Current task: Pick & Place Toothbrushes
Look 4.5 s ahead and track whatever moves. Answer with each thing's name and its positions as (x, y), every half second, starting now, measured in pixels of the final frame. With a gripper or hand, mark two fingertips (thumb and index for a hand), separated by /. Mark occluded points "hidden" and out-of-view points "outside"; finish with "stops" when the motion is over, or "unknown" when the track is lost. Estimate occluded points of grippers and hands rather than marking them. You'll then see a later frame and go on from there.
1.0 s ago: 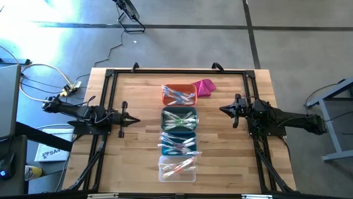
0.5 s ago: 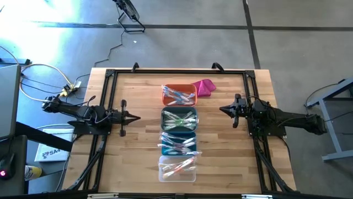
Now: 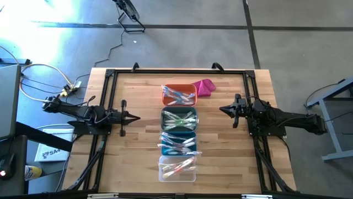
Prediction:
human hand: outside outside outside outside outside outside (0, 178)/(1, 169) (0, 176)/(1, 166) (0, 172)/(2, 161) (0, 170)/(2, 158)
robot's left gripper: (141, 119)/(141, 119) (140, 111)/(140, 111) (139, 107)/(139, 107) (140, 110)/(140, 110) stops

